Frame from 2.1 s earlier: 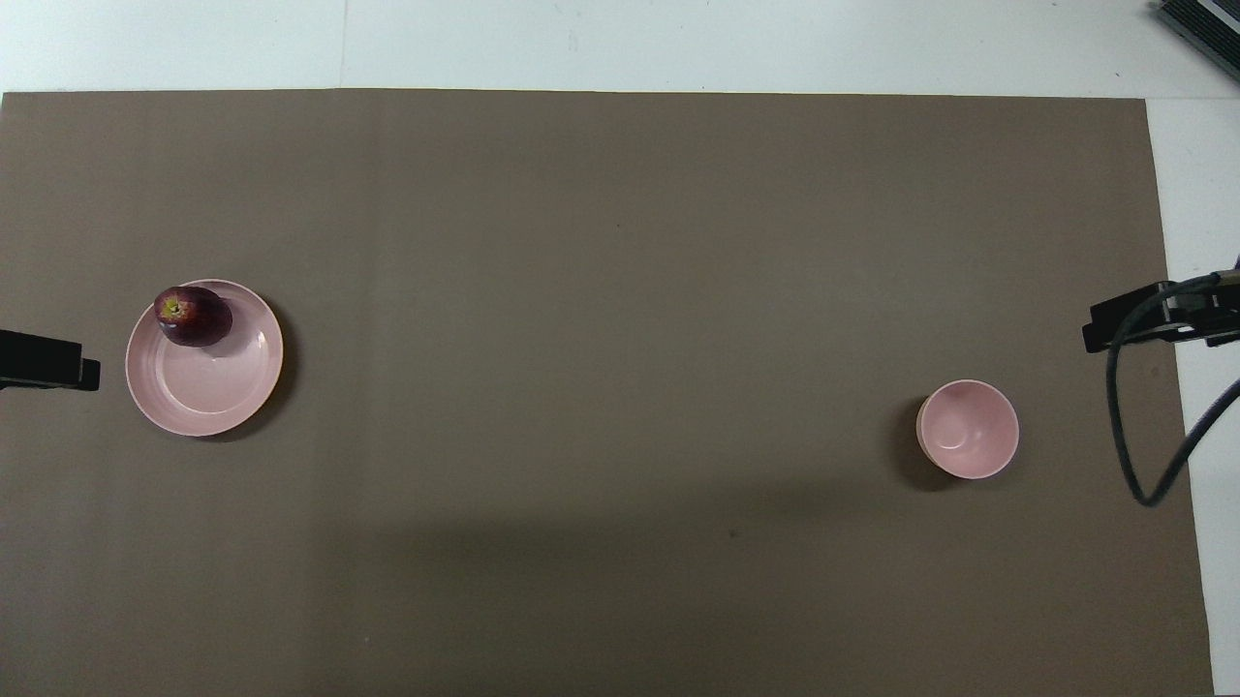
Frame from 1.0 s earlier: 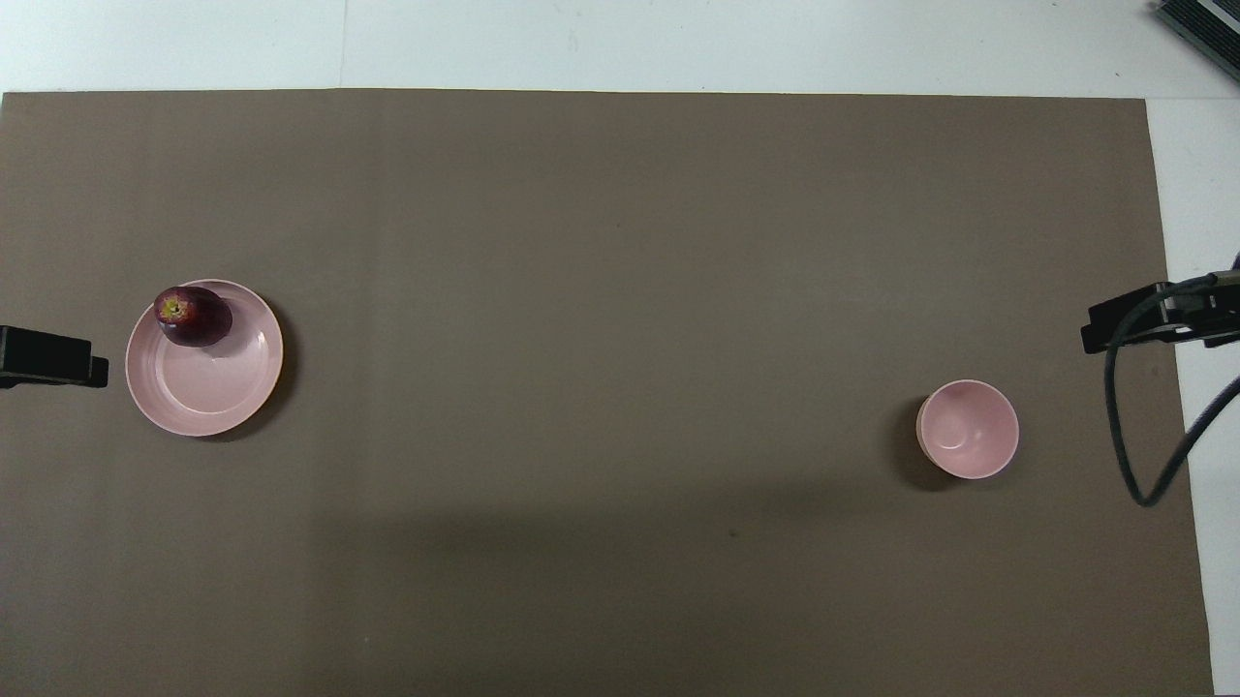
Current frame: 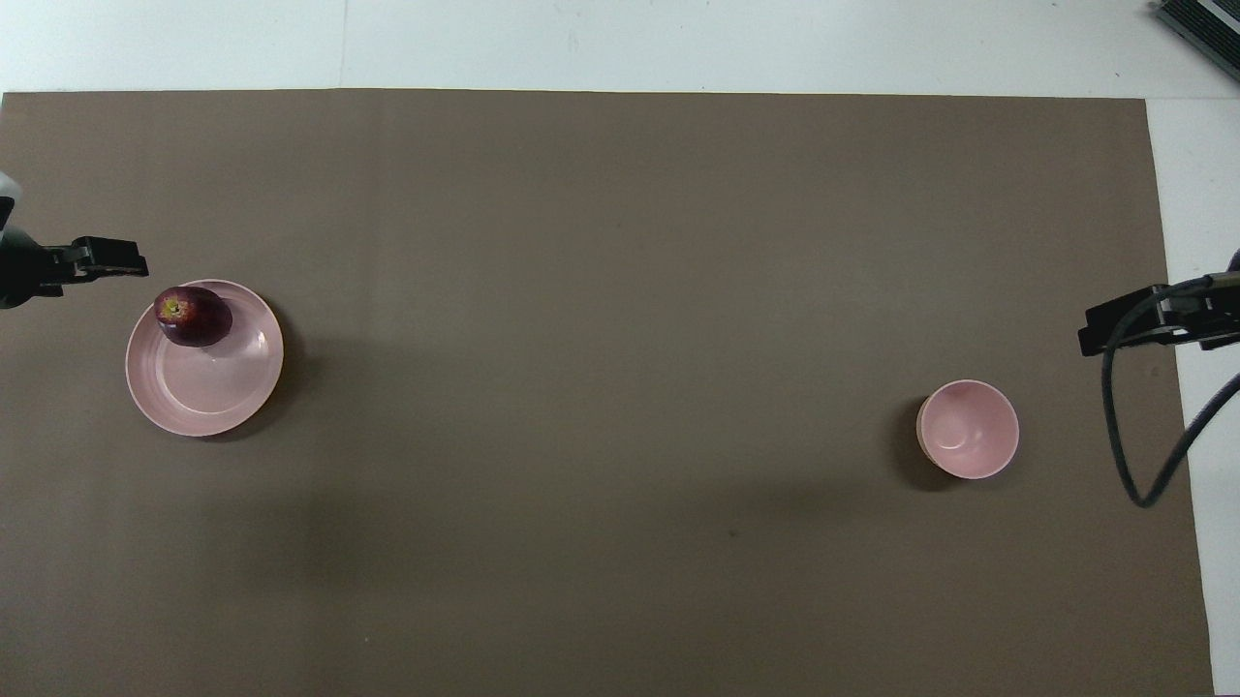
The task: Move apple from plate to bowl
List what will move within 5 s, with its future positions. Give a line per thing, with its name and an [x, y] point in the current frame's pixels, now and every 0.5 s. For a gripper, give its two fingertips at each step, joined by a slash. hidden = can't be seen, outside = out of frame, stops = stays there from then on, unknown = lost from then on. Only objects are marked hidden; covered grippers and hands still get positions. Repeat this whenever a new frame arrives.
dark red apple: [194, 316] [194, 316] [190, 317] [187, 316] [177, 296] [170, 263] [261, 263] [380, 269] [510, 299] [597, 339] [625, 338]
robot's left gripper: [135, 265]/[54, 284] [189, 287]/[118, 303] [209, 310]/[140, 326] [211, 315]/[160, 326] [202, 286]/[151, 296] [193, 265]/[141, 274] [262, 261]/[219, 279] [404, 260]/[367, 278] [537, 295]/[499, 310] [622, 340]/[580, 347] [650, 337]/[605, 342]
robot's right gripper: [1195, 334]/[1085, 340] [1193, 341]/[1084, 346] [1192, 347]/[1084, 352] [1190, 347]/[1083, 352] [1180, 356]/[1074, 358] [1112, 391]/[1020, 373] [984, 410]/[915, 355] [872, 368]/[835, 283] [752, 352]/[728, 260] [681, 366]/[661, 274] [648, 381]/[631, 288]

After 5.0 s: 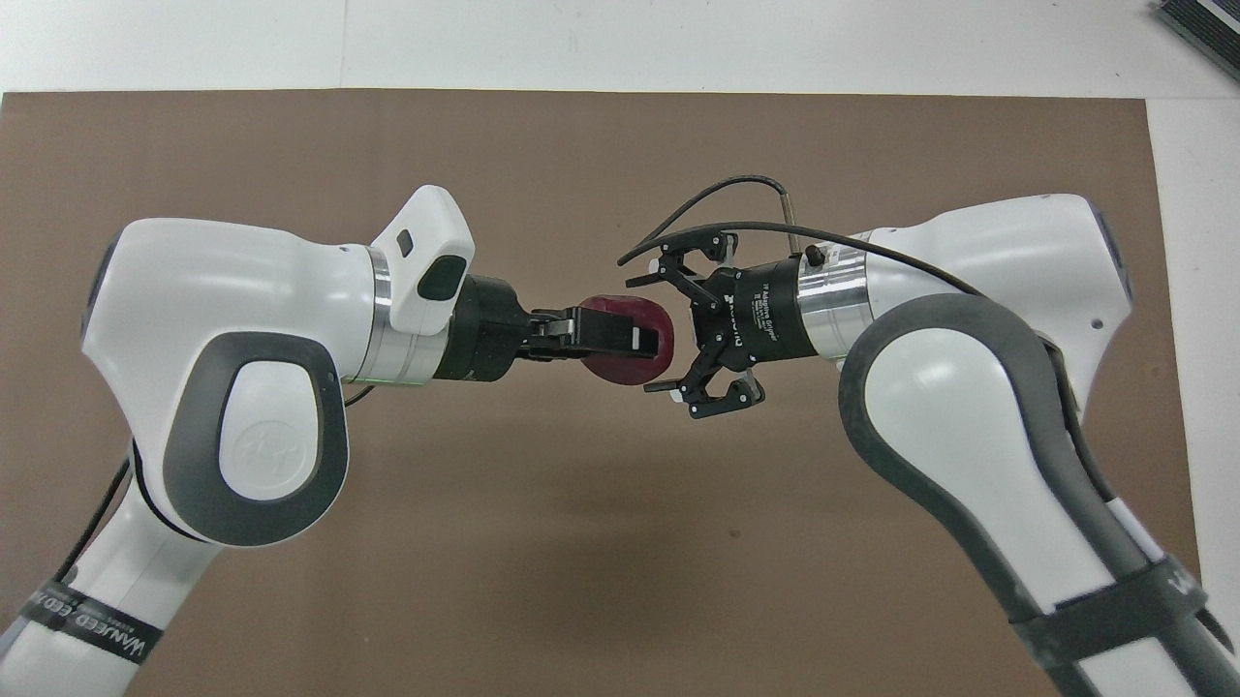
dark red apple: [626, 339] [622, 328] [625, 334] [638, 328] [693, 308] [794, 305] [905, 339] [973, 395] [989, 442] [970, 435] [965, 432]
robot's left gripper: [650, 339]/[606, 343] [645, 327]/[601, 332] [652, 336]/[607, 339] [651, 332]/[593, 337] [484, 329]/[416, 329] [301, 351]/[210, 340] [177, 362]/[62, 349] [165, 333]/[51, 325] [150, 329]/[35, 323] [157, 331]/[42, 324] [138, 331]/[22, 326]
robot's right gripper: [649, 381]/[632, 287] [633, 382]/[622, 285] [616, 380]/[607, 299] [614, 375]/[606, 300] [671, 348]/[661, 278] [786, 326]/[757, 262] [916, 330]/[866, 294] [995, 392]/[941, 373] [1002, 442]/[951, 425] [1004, 420]/[934, 401] [1058, 347]/[977, 344]

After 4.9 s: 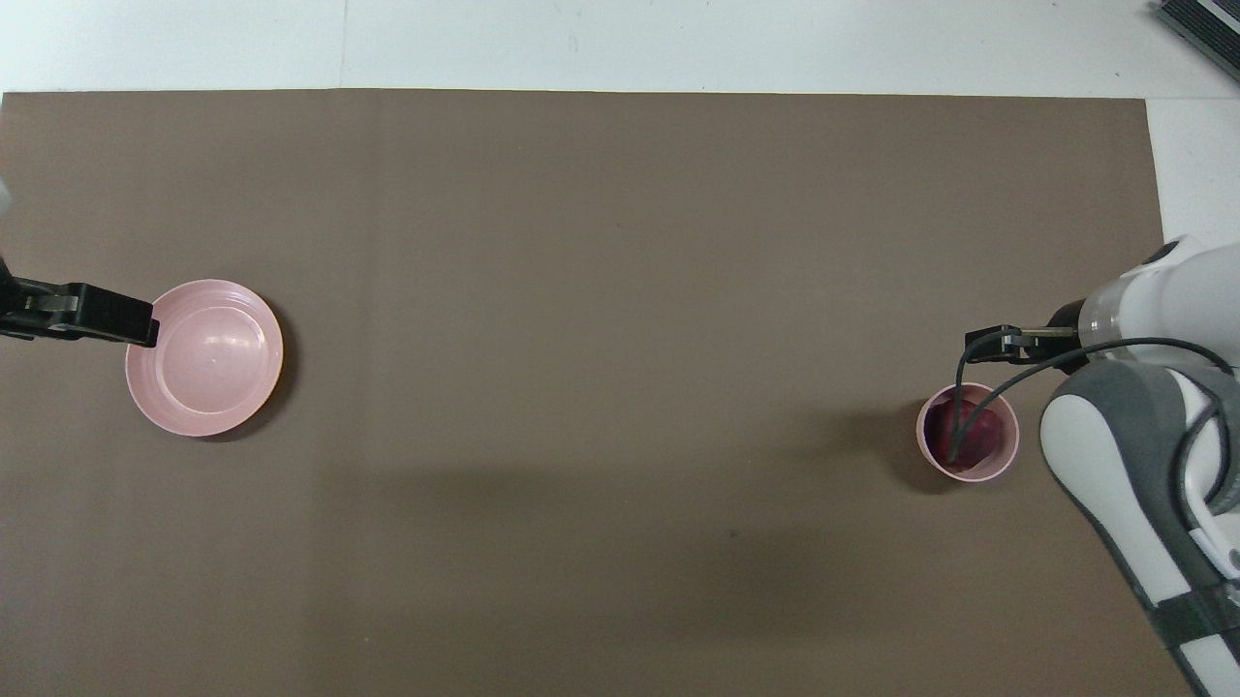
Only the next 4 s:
robot's left gripper: [145, 332]/[30, 326] [102, 329]/outside stops
robot's right gripper: [1044, 358]/[966, 354] [1136, 325]/[1041, 323] [1201, 329]/[1095, 321] [1207, 336]/[1098, 327] stops

